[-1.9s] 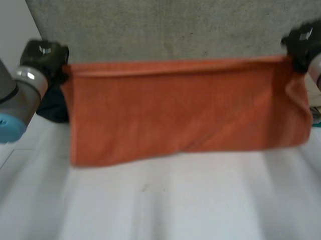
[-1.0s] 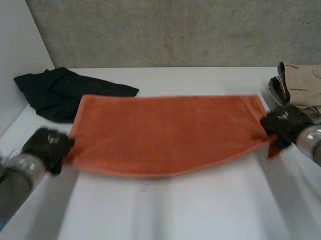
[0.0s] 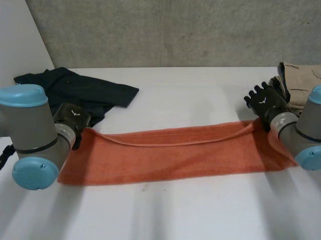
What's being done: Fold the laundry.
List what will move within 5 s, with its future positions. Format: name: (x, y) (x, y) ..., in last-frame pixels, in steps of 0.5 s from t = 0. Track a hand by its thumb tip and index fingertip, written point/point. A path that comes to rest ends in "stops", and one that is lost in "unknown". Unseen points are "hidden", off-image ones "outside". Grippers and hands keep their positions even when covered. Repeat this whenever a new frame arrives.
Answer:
orange towel: (178, 155) (188, 150) (191, 150) (192, 149) (194, 148) (196, 145) (194, 144) (190, 147) (187, 149) (181, 135) (191, 120)
left robot hand: (76, 147)/(87, 126) (88, 155)/(103, 128) (93, 158)/(109, 126) (92, 159)/(109, 126) (92, 159)/(109, 126) (91, 157)/(109, 123) (90, 151)/(107, 118) (90, 140)/(105, 111) (93, 143)/(110, 106) (113, 126)/(126, 85) (138, 137)/(147, 114)
right robot hand: (266, 129)/(246, 99) (270, 122)/(257, 104) (282, 125)/(259, 91) (281, 116)/(254, 87) (282, 108)/(254, 81) (296, 106)/(274, 73) (307, 115)/(292, 75) (297, 131)/(282, 90) (278, 136)/(263, 105) (246, 88)/(229, 69) (269, 51)/(252, 22)

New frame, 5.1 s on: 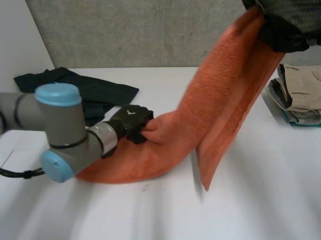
orange towel: (193, 118) (176, 103) (158, 76) (151, 109) (154, 131) (165, 146) (174, 156) (177, 151) (178, 149) (188, 150) (221, 156)
left robot hand: (143, 140)/(151, 120) (88, 74)/(97, 59) (74, 98)/(82, 80) (69, 137)/(78, 112) (60, 161)/(71, 134) (48, 174)/(61, 148) (45, 177)/(60, 153) (79, 143)/(95, 118) (89, 134)/(108, 97) (89, 148)/(109, 105) (87, 143)/(104, 99)
right robot hand: (273, 44)/(257, 13) (271, 55)/(261, 36) (257, 81)/(250, 67) (254, 118)/(246, 104) (270, 140)/(258, 125) (297, 153)/(281, 136) (314, 160)/(294, 140) (288, 146)/(270, 116) (278, 153)/(263, 116) (286, 181)/(274, 151) outside

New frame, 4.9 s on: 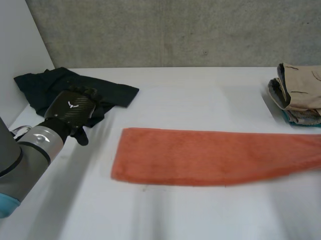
orange towel: (226, 156) (201, 157) (176, 157) (170, 155) (161, 158) (160, 158) (158, 159) (163, 133) (178, 105) (228, 95) (277, 85)
left robot hand: (84, 143)/(102, 100) (96, 141)/(114, 95) (107, 138)/(125, 90) (111, 142)/(129, 91) (125, 128)/(141, 76) (144, 129)/(170, 77) (164, 130)/(198, 79) (165, 126)/(201, 75) (163, 121)/(198, 69) (163, 115)/(200, 59) (164, 110)/(201, 50)
right robot hand: outside outside (210, 169)/(188, 123) (187, 137)/(170, 116) (185, 146)/(166, 97) (180, 171)/(159, 124) (176, 196)/(152, 151) (180, 160)/(161, 125) (185, 119)/(172, 95) outside outside

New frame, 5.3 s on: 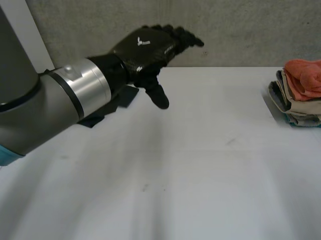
black shorts: (73, 96) (73, 96) (74, 95) (76, 94) (76, 94) (81, 87) (133, 117) (194, 176) (187, 179) (158, 112) (160, 122)
left robot hand: (165, 106)/(202, 44) (44, 71)/(51, 24) (67, 88)/(77, 73) (98, 62)/(109, 47) (81, 98)/(91, 74) (80, 84)/(88, 70) (125, 87)/(136, 69) (152, 142)/(171, 106) (120, 148)/(130, 125) (180, 121)/(195, 95) (158, 133)/(173, 100)
right robot hand: outside (222, 110)/(200, 61) (232, 148)/(209, 104) (244, 157)/(223, 112) (249, 155)/(229, 109) (248, 158)/(229, 114) (255, 154)/(237, 109) (265, 151)/(248, 103) (263, 160)/(244, 110) (264, 158)/(246, 108) (251, 164)/(233, 118)

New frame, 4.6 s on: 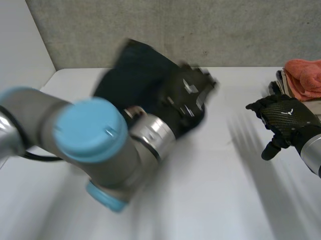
black shorts: (150, 95) (162, 128) (172, 155) (176, 148) (174, 136) (170, 141) (166, 94) (160, 43) (160, 111) (160, 117) (164, 107)
left robot hand: (197, 114)/(213, 86) (148, 138)/(163, 103) (113, 157)/(127, 120) (121, 136)/(131, 114) (114, 104)/(123, 88) (115, 104)/(126, 87) outside outside (111, 126)/(119, 109) (108, 141)/(117, 125) (105, 116)/(114, 99)
right robot hand: (265, 157)/(247, 107) (247, 166)/(230, 120) (230, 166)/(215, 129) (221, 136)/(210, 112) (227, 113)/(217, 90) (233, 127)/(219, 93) outside outside (219, 116)/(208, 98) (224, 136)/(213, 117) (229, 116)/(217, 97)

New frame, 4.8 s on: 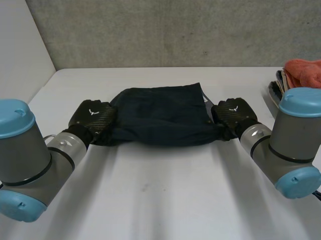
black shorts: (161, 116) (169, 94) (176, 73) (160, 89) (163, 118) (168, 150) (171, 160) (173, 135) (173, 135) (193, 137) (183, 136)
left robot hand: (106, 136)/(115, 119) (103, 86)/(112, 69) (99, 36)/(108, 19) (108, 92)/(117, 75) (106, 152)/(116, 134) (99, 192)/(114, 171) (102, 185)/(119, 161) (123, 109)/(133, 80) (115, 122)/(131, 79) (120, 133)/(135, 88) (116, 136)/(131, 86)
right robot hand: (226, 137)/(214, 119) (233, 83)/(222, 65) (240, 30)/(231, 11) (222, 86)/(212, 70) (227, 145)/(215, 124) (246, 185)/(228, 162) (247, 181)/(228, 157) (219, 111)/(207, 88) (242, 152)/(234, 116) (276, 139)/(266, 119) (182, 152)/(167, 136)

